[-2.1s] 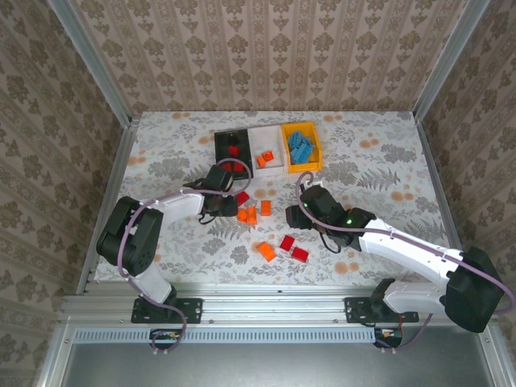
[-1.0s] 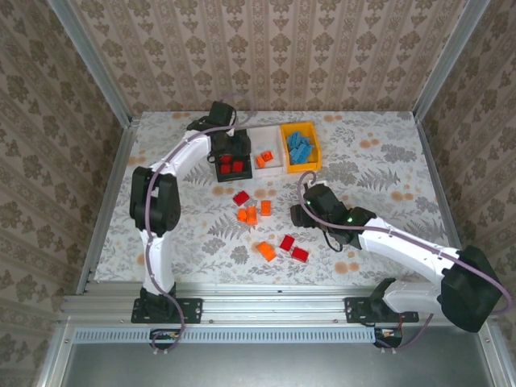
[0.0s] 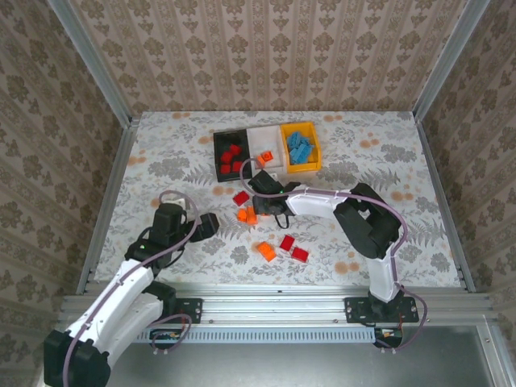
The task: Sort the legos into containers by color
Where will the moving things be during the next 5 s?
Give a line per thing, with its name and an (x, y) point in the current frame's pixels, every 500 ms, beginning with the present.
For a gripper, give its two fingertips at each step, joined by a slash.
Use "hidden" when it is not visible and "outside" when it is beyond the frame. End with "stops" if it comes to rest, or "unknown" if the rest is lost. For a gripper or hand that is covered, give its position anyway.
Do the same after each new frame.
orange lego brick: (265, 209) hidden hidden hidden (261, 150) (261, 150) (261, 150) hidden hidden (261, 149) (261, 149)
orange lego brick: (266, 251) (266, 251) (266, 251) (266, 251) (266, 251) hidden hidden hidden hidden hidden (264, 160)
robot's left gripper: (188, 226)/(213, 219) (189, 231)/(213, 223) (196, 236)/(219, 227) (196, 232)/(219, 223) (196, 242)/(218, 230) (203, 238)/(223, 227) (203, 238)/(223, 227) (200, 234)/(220, 221) (202, 233)/(222, 220) (202, 234)/(222, 221) (200, 237)/(219, 225)
robot's right gripper: (260, 204)/(274, 202) (267, 193)/(276, 191) (260, 142)/(270, 140) (257, 155)/(272, 151) (258, 239)/(275, 228) (257, 254)/(272, 242) (263, 249)/(271, 243) (263, 167)/(271, 165) (258, 156)/(274, 152) (237, 215)/(256, 207) (249, 223)/(266, 216)

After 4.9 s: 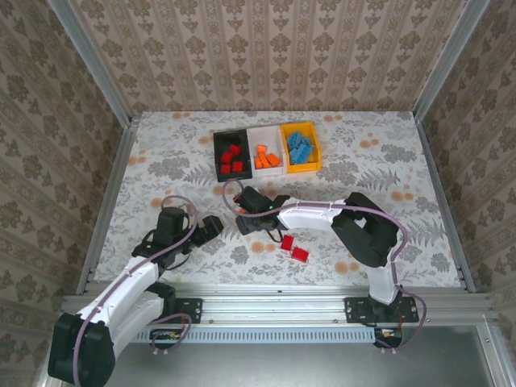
robot's left gripper: (200, 237)/(219, 225) (200, 239)/(220, 226) (200, 240)/(220, 227) (201, 241)/(221, 227) (206, 238)/(226, 226) (220, 225)/(243, 219) (235, 209)/(256, 211) (237, 216)/(248, 218) (247, 207)/(254, 209) (267, 160)/(275, 162) (265, 139)/(272, 139)
robot's right gripper: (245, 223)/(262, 215) (267, 215)/(284, 210) (260, 210)/(277, 202) (265, 199)/(275, 195) (267, 171)/(276, 169) (263, 151)/(277, 146) (274, 164)/(292, 160) (303, 188)/(322, 185) (316, 192)/(334, 191) (318, 195)/(337, 196) (321, 193)/(339, 196)

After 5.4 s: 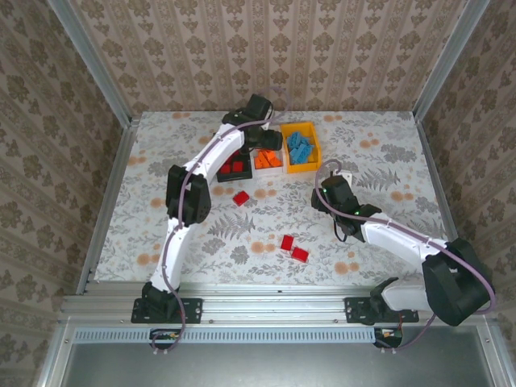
red lego brick: (241, 198) (241, 198) (241, 198) hidden hidden hidden hidden (232, 160) stops
robot's left gripper: (260, 143)/(277, 145) (233, 165)/(256, 170) (230, 184)/(251, 191) (237, 193)/(253, 200) (246, 197)/(253, 201) (245, 185)/(252, 189) (225, 148)/(234, 150) (210, 146)/(239, 149) (200, 226)/(224, 221) stops
robot's right gripper: (319, 193)/(337, 196) (318, 194)/(336, 196) (317, 194)/(335, 197) (317, 194)/(335, 197) (317, 194)/(335, 197) (316, 195)/(334, 197) (316, 195)/(334, 197) (306, 200)/(325, 200) (283, 232)/(304, 228) (269, 240)/(287, 237) (267, 245)/(285, 240)

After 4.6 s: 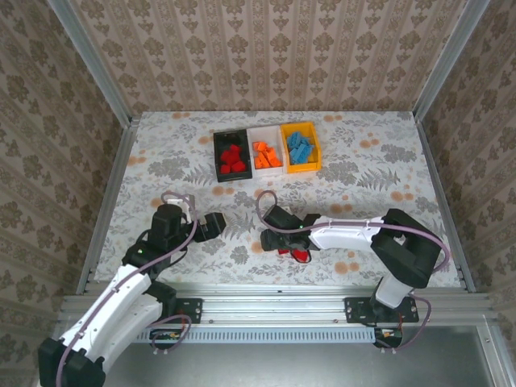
red lego brick: (284, 247) hidden hidden hidden hidden (239, 156) (239, 156) (239, 156) (239, 156) hidden hidden
robot's left gripper: (199, 223)/(222, 218) (200, 227)/(222, 221) (201, 229)/(223, 223) (194, 237)/(216, 227) (197, 238)/(218, 228) (206, 236)/(224, 225) (239, 229)/(259, 223) (240, 230)/(260, 222) (232, 225)/(253, 217) (213, 225)/(233, 215) (192, 230)/(213, 218)
robot's right gripper: (267, 241)/(285, 238) (267, 247)/(285, 242) (265, 240)/(273, 236) (241, 172)/(249, 170) (227, 154)/(242, 148) (250, 184)/(269, 176) (297, 248)/(320, 240) (299, 262)/(322, 252) (297, 250)/(313, 245) (286, 227)/(294, 225) (232, 159)/(241, 156)

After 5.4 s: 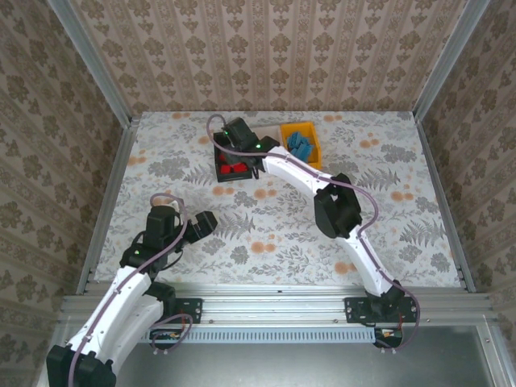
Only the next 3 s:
robot's left gripper: (191, 229)/(212, 218) (164, 197)/(187, 187) (150, 190)/(181, 187) (153, 189)/(181, 188) (155, 185)/(182, 184) stops
robot's right gripper: (230, 152)/(245, 144) (243, 185)/(271, 164) (330, 186)/(360, 179) (342, 184)/(371, 182) (346, 182)/(374, 181) (343, 178)/(370, 177) (342, 178)/(370, 177)

